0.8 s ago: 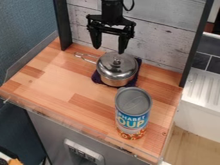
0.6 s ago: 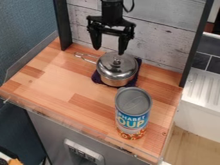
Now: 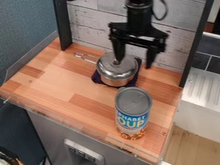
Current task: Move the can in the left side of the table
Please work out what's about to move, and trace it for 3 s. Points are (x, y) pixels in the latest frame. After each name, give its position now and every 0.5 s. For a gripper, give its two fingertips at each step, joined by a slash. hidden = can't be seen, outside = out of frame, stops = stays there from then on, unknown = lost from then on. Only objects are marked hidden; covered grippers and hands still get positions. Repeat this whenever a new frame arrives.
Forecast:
alphabet soup can: (133, 113) (130, 111) (115, 103) (101, 94) (86, 85) (67, 77) (55, 71)
black robot gripper: (119, 62)/(148, 68) (143, 92)/(177, 104) (129, 90)/(160, 101) (116, 88)/(144, 97) (102, 86)/(128, 94) (82, 77)/(106, 84) (69, 71)/(93, 78)

